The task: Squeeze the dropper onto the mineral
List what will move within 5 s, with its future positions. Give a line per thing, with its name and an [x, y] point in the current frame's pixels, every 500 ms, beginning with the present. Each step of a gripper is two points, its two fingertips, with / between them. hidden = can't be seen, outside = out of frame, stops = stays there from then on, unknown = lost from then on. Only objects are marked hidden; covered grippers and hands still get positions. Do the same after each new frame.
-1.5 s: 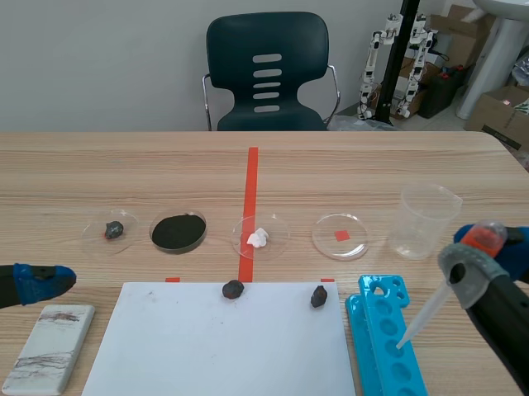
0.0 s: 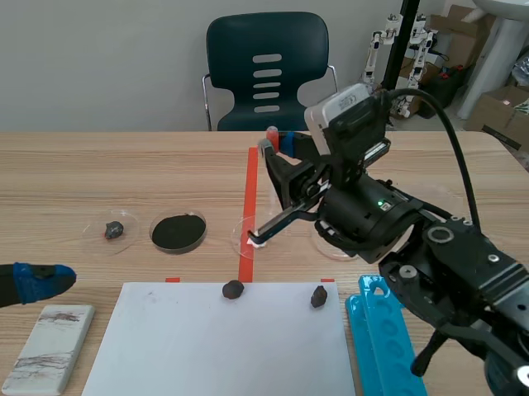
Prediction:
clear plastic dropper with red-taped bulb: [274, 170] [267, 176] [261, 181] [255, 186] [255, 186] [255, 186] [255, 186] [305, 205] [366, 230] [427, 255] [465, 281]
right gripper: [264, 146]/[282, 141] [258, 151]/[275, 147] [252, 156]/[268, 152] [246, 160]/[263, 157] [247, 160]/[262, 157] [248, 159]/[260, 157] [249, 159]/[260, 157] [301, 179]/[311, 174] [366, 204]/[376, 196] [431, 229]/[441, 218] [470, 257]/[478, 243]

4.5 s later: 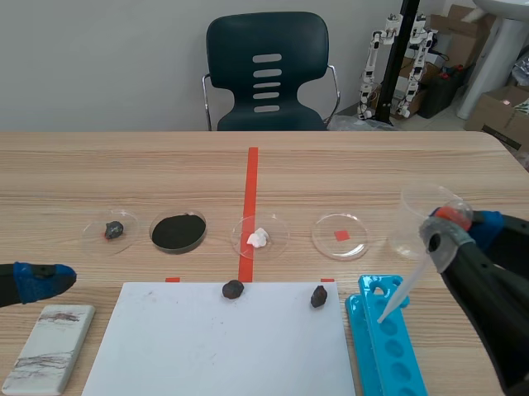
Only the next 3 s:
clear plastic dropper with red-taped bulb: [427, 255] [465, 281] stops
right gripper: [431, 229]/[441, 218] [470, 257]/[478, 243] stops

